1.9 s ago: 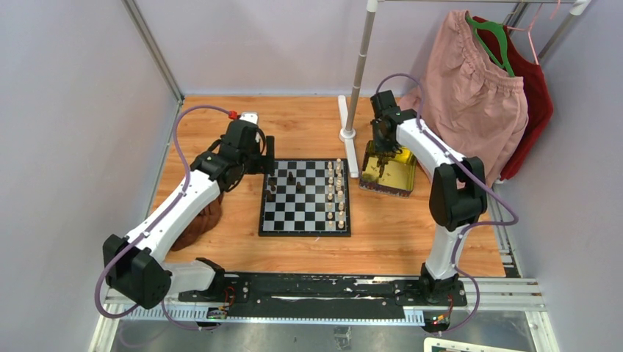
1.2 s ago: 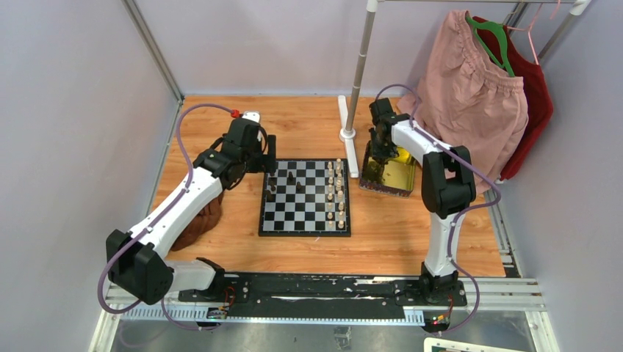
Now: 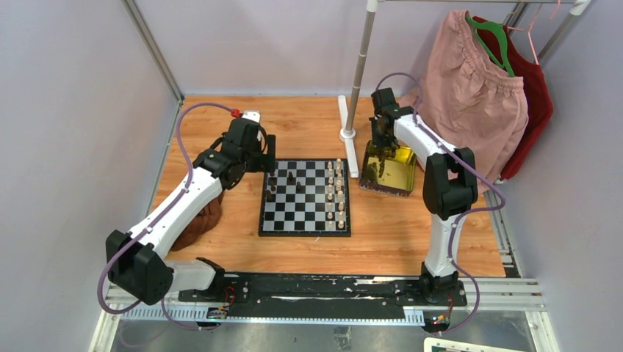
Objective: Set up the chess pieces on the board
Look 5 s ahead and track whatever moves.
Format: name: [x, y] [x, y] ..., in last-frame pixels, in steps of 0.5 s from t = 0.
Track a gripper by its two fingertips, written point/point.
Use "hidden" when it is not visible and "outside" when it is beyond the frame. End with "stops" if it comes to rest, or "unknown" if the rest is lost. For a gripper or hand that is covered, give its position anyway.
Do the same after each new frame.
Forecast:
dark chess pawn: [382, 154] hidden hidden hidden hidden hidden [280, 188] stops
left gripper: [272, 135]/[271, 141] [249, 131]/[249, 138] [239, 138]/[240, 144] [234, 141]/[235, 147] [235, 143]/[236, 149] [236, 143]/[237, 149] [237, 143]/[237, 149] [237, 143]/[238, 149] [239, 141]/[240, 147] [241, 138]/[242, 144] [242, 137]/[243, 143]
right gripper: [379, 153]/[385, 153] [355, 145]/[360, 145] [307, 163]/[312, 162] [282, 180]/[287, 179] [278, 183]/[283, 182] [278, 186]/[283, 185] [277, 188]/[283, 187] [277, 188]/[284, 187] [281, 183]/[288, 182] [308, 168]/[315, 167] [363, 154]/[369, 154]

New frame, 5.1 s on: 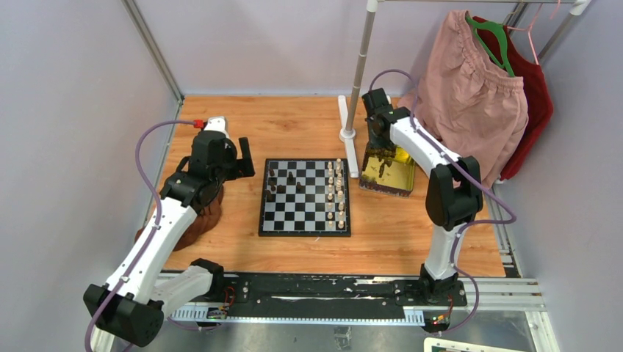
left gripper: [242, 137]/[243, 143] [244, 138]/[245, 144] [244, 137]/[245, 143] [245, 137]/[246, 143] [245, 137]/[246, 143] [247, 138]/[248, 144] [248, 138]/[249, 144] [238, 139]/[239, 144] [231, 141]/[232, 147] stops
right gripper: [377, 151]/[384, 151] [378, 161]/[385, 161] [377, 166]/[384, 166] [377, 167]/[383, 167] [377, 165]/[383, 165] [377, 155]/[383, 155] [366, 150]/[372, 150] [311, 165]/[316, 163] [289, 184]/[294, 182] [279, 194]/[284, 192] [279, 194]/[284, 193]

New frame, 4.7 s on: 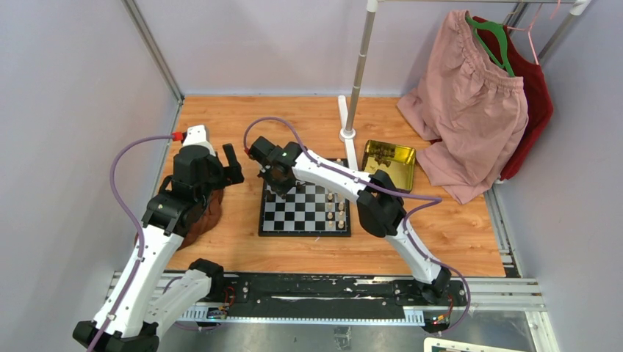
left gripper: [227, 144]/[228, 150] [228, 145]/[229, 151] [229, 145]/[230, 151] [230, 144]/[231, 150] [232, 142]/[233, 148] [236, 141]/[237, 147] [239, 140]/[240, 145] [240, 138]/[241, 144] stops
right gripper: [279, 194]/[284, 193] [278, 194]/[283, 193] [277, 194]/[283, 193] [276, 191]/[283, 190] [286, 173]/[292, 171] [348, 154]/[355, 153] [374, 151]/[381, 150] [376, 156]/[383, 154] stops

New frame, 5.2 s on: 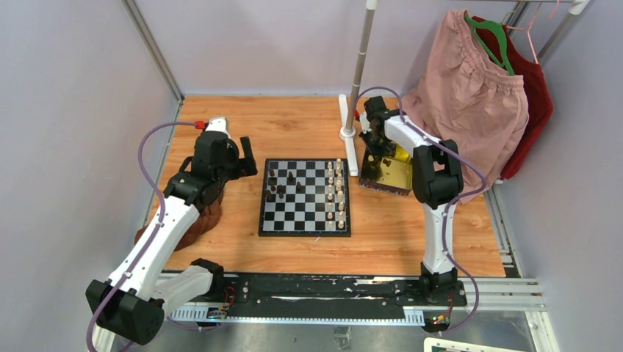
dark chess pawn: [379, 159] [379, 159] [374, 157] hidden [297, 155] [286, 154] [282, 157] [280, 159] stops
left gripper: [244, 137]/[245, 143] [244, 136]/[245, 142] [247, 138]/[250, 146] [250, 143]/[268, 167] [256, 147]/[288, 169] [256, 147]/[289, 168] [256, 144]/[288, 165] stops
right gripper: [376, 159]/[381, 157] [376, 159]/[381, 157] [368, 156]/[373, 155] [339, 155]/[344, 155] [295, 153]/[298, 156] [284, 151]/[286, 154] [280, 153]/[282, 156] [279, 156]/[281, 159] stops

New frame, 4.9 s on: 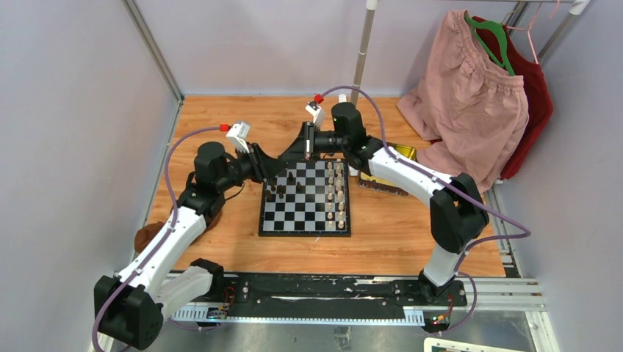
dark chess pawn: [277, 160] [276, 161] [278, 169] [280, 170] [281, 166] [279, 172] [277, 173] [276, 174] [278, 175] [279, 175] [284, 181]
left gripper: [254, 144]/[285, 164] [252, 145]/[284, 165] [254, 147]/[281, 170] [259, 156]/[278, 175] [267, 170]/[277, 181] [273, 175]/[281, 182] [276, 176]/[283, 183] [277, 176]/[284, 184] [277, 166]/[284, 187] [269, 158]/[276, 187] [255, 152]/[269, 179]
right gripper: [276, 158]/[278, 160] [275, 158]/[277, 161] [277, 166]/[279, 169] [279, 167]/[282, 170] [280, 163]/[283, 166] [278, 169]/[281, 172] [276, 170]/[279, 173] [275, 171]/[278, 174] [277, 172]/[280, 175] [277, 172]/[281, 174] [281, 179]/[286, 181]

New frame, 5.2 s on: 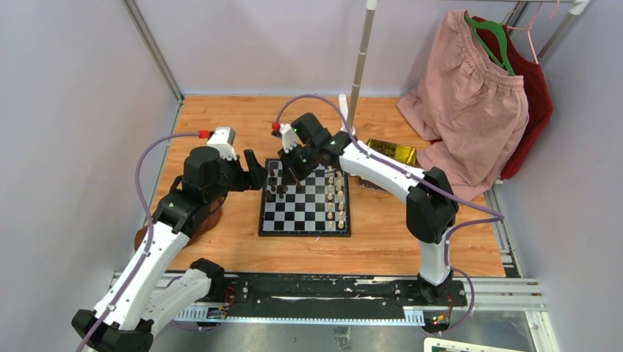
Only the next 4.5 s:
dark chess pawn: [286, 185] hidden hidden hidden hidden hidden [280, 206] stops
left gripper: [248, 150]/[266, 175] [231, 153]/[255, 173] [219, 159]/[246, 176] [220, 159]/[246, 176] [220, 159]/[246, 176] [222, 158]/[247, 176] [223, 157]/[249, 175] [227, 154]/[251, 173] [230, 151]/[254, 171] [231, 151]/[256, 171]
right gripper: [283, 183]/[288, 185] [293, 206]/[298, 206] [284, 202]/[289, 204] [282, 203]/[287, 205] [280, 203]/[285, 205] [278, 203]/[283, 205] [278, 203]/[284, 205] [298, 180]/[305, 182] [333, 162]/[340, 162] [378, 161]/[385, 160]

